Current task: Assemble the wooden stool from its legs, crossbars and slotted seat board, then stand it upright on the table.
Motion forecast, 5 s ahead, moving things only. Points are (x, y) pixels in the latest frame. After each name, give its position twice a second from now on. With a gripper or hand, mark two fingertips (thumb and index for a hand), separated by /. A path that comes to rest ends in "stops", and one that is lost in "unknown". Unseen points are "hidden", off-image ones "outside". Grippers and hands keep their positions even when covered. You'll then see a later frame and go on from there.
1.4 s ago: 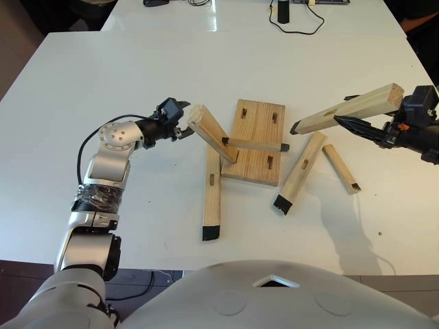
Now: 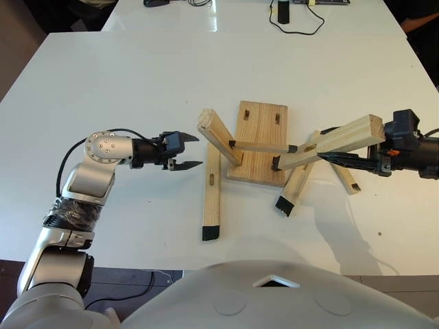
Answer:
slotted wooden seat board: (259, 142) (261, 141) (263, 141) (264, 141) (263, 141) (262, 140) (261, 140) (267, 123) (263, 126) (263, 130) (264, 132)
wooden stool leg: (220, 138) (224, 138) (228, 139) (229, 139) (229, 140) (229, 139) (229, 139) (237, 106) (233, 111) (233, 114) (234, 118)
wooden stool leg: (329, 145) (327, 142) (326, 139) (325, 138) (324, 138) (322, 138) (320, 138) (319, 122) (315, 126) (316, 130) (318, 132)
black-tipped wooden crossbar: (263, 147) (267, 146) (271, 146) (272, 146) (272, 146) (271, 145) (272, 144) (275, 121) (271, 125) (272, 129) (273, 131)
left gripper: (200, 140)/(203, 162) (206, 144)/(209, 167) (212, 148)/(216, 171) (216, 148)/(220, 172) (219, 146)/(222, 170) (222, 144)/(226, 168) (227, 141)/(231, 167) (239, 105)/(248, 127) (236, 105)/(247, 128) (235, 104)/(247, 127) (233, 85)/(248, 107)
right gripper: (320, 132)/(317, 154) (318, 130)/(316, 151) (315, 127)/(315, 149) (313, 126)/(314, 148) (312, 127)/(313, 148) (310, 127)/(311, 149) (307, 127)/(309, 149) (309, 113)/(307, 134) (305, 117)/(304, 138) (305, 120)/(305, 141) (307, 123)/(307, 143)

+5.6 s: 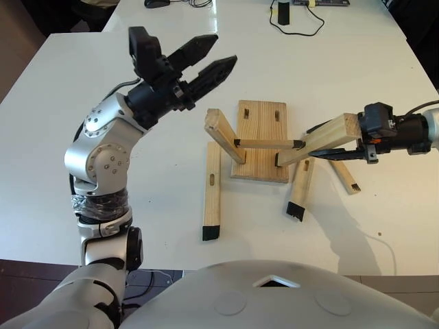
slotted wooden seat board: (261, 140) (261, 140) (261, 140) (261, 140) (261, 140) (262, 141) (261, 141) (259, 142) (257, 143) (252, 145) (250, 147)
wooden stool leg: (225, 136) (225, 136) (225, 136) (225, 136) (225, 136) (227, 136) (225, 138) (225, 140) (224, 138) (218, 146) (216, 150)
wooden stool leg: (319, 141) (319, 141) (319, 141) (319, 141) (319, 141) (321, 143) (319, 141) (314, 136) (312, 135) (309, 143) (307, 144)
black-tipped wooden crossbar: (269, 144) (269, 144) (269, 144) (269, 144) (269, 144) (270, 145) (269, 145) (268, 145) (266, 143) (261, 150) (259, 153)
left gripper: (218, 36)/(237, 57) outside outside outside outside (182, 82)/(200, 103) (204, 124)/(211, 150) (225, 143)/(228, 171) (226, 142)/(229, 170) (217, 143)/(220, 171) (234, 78)/(234, 107)
right gripper: (306, 132)/(308, 154) (306, 132)/(308, 154) (306, 132)/(308, 154) (305, 132)/(308, 154) (305, 132)/(307, 154) (309, 134)/(310, 156) (307, 132)/(309, 154) (300, 129)/(305, 150) (298, 127)/(304, 149) (294, 135)/(299, 157) (292, 136)/(297, 158)

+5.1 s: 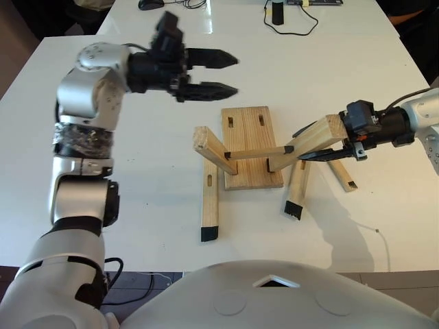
left gripper: (239, 62)/(238, 91) (279, 127)/(273, 147) (266, 82)/(264, 103) (231, 95)/(230, 116) (202, 160)/(199, 180) (219, 164)/(215, 185) (216, 164)/(213, 184) (209, 165)/(209, 184) (213, 166)/(215, 184) (217, 162)/(219, 180) (219, 161)/(222, 180)
right gripper: (292, 136)/(297, 158) (288, 135)/(294, 157) (288, 136)/(293, 157) (289, 137)/(294, 159) (289, 137)/(295, 159) (286, 135)/(291, 156) (291, 136)/(293, 158) (310, 137)/(305, 162) (414, 19)/(396, 43) (331, 0)/(309, 0) outside
person's hand: outside outside outside (382, 12)/(386, 21) (386, 14)/(391, 24) (384, 18)/(388, 28) (381, 21)/(385, 30) outside outside outside outside

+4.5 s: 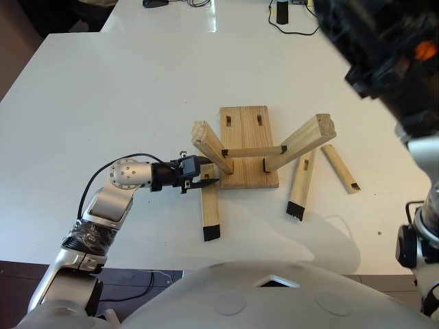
wooden stool leg: (213, 147) (215, 148) (217, 148) (215, 146) (217, 147) (214, 146) (217, 146) (218, 146) (220, 147) (267, 164) (292, 150)
wooden stool leg: (300, 143) (302, 143) (305, 143) (300, 143) (303, 142) (299, 140) (301, 137) (302, 137) (305, 138) (321, 122) (313, 96)
black-tipped wooden crossbar: (254, 151) (256, 151) (258, 151) (255, 150) (258, 151) (255, 149) (257, 148) (257, 147) (260, 149) (286, 148) (294, 127)
wooden stool leg: (209, 191) (209, 191) (209, 191) (209, 191) (209, 191) (201, 184) (187, 173) (176, 158) (163, 162) stops
wooden stool leg: (303, 175) (303, 175) (303, 175) (303, 175) (303, 175) (303, 175) (303, 175) (321, 171) (336, 169) stops
left gripper: (217, 162)/(219, 180) (219, 161)/(222, 180) (222, 161)/(224, 180) (220, 162)/(222, 180) (222, 161)/(224, 179) (214, 157)/(216, 175) (202, 149)/(204, 168) (191, 136)/(193, 153) (225, 132)/(227, 154) (260, 162)/(261, 184) (258, 142)/(260, 162)
right gripper: (331, 0)/(309, 0) outside outside (288, 36)/(273, 50) (290, 38)/(279, 49) (287, 65)/(276, 77) (310, 126)/(302, 134) (315, 157)/(305, 166) (304, 162)/(299, 180) (276, 192)/(272, 207) (288, 179)/(283, 192)
person's hand: outside outside outside outside outside outside (382, 5)/(388, 14) (383, 12)/(390, 21) (384, 3)/(392, 14) outside (405, 11)/(416, 22)

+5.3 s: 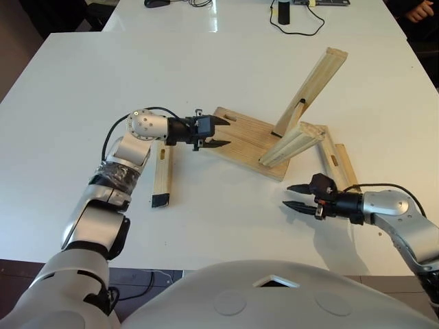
slotted wooden seat board: (248, 143) (246, 139) (243, 135) (241, 132) (240, 131) (249, 145) (257, 160) stops
wooden stool leg: (292, 145) (295, 131) (299, 116) (302, 105) (301, 104) (267, 95) (234, 85) stops
wooden stool leg: (310, 92) (298, 81) (285, 70) (275, 62) (273, 61) (287, 75) (302, 89) stops
black-tipped wooden crossbar: (293, 122) (289, 110) (285, 98) (282, 88) (280, 88) (273, 93) (266, 97) stops
wooden stool leg: (163, 162) (163, 162) (163, 162) (163, 162) (163, 162) (163, 162) (163, 162) (163, 162) (163, 162) (163, 162) (176, 164)
left gripper: (230, 124)/(231, 142) (238, 127)/(239, 145) (246, 129)/(246, 149) (243, 128)/(244, 146) (202, 108)/(201, 120) (210, 142)/(209, 156) (219, 171)/(220, 188) (185, 138)/(192, 156) (165, 140)/(174, 156) (145, 142)/(156, 156) (160, 145)/(170, 159)
right gripper: (287, 188)/(282, 202) (289, 170)/(283, 183) (292, 153)/(284, 165) (289, 141)/(281, 152) (269, 153)/(263, 165) (278, 155)/(273, 168) (307, 152)/(299, 164) (365, 145)/(352, 153) (361, 161)/(349, 167) (357, 176)/(346, 182) (355, 175)/(345, 180)
person's hand: (406, 15)/(414, 23) (407, 17)/(414, 25) (408, 19)/(414, 27) (407, 21)/(412, 29) (402, 26)/(406, 32) (403, 28)/(407, 36) (405, 30)/(409, 39) outside outside outside outside

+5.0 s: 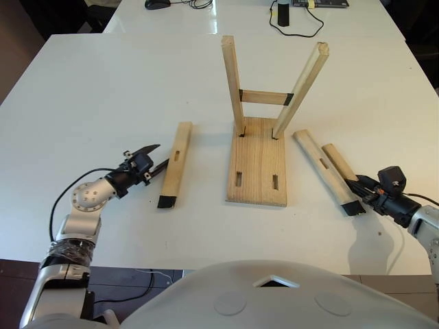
wooden stool leg: (176, 164) (190, 167) (190, 167) (190, 167) (190, 167) (190, 167) (194, 167) (199, 169) (198, 171) (197, 173) (198, 176)
short wooden crossbar: (342, 167) (359, 97) (300, 96) (262, 102) (255, 118) (211, 125) (164, 146) (183, 174) (185, 164) (188, 154) (189, 156)
left gripper: (160, 145)/(170, 159) (171, 113)/(185, 128) (232, 89)/(239, 111) (268, 85)/(271, 109) (264, 108)/(266, 125) (218, 117)/(220, 131) (169, 139)/(172, 150) (188, 167)/(190, 179) (189, 157)/(192, 169) (191, 147)/(194, 160) (193, 153)/(197, 166)
right gripper: (355, 175)/(345, 180) (370, 115)/(357, 122) (315, 117)/(308, 132) (279, 122)/(275, 141) (278, 127)/(275, 145) (292, 128)/(288, 144) (302, 136)/(296, 149) (296, 140)/(290, 154) (294, 141)/(288, 155) (291, 141)/(285, 155) (291, 142)/(284, 157)

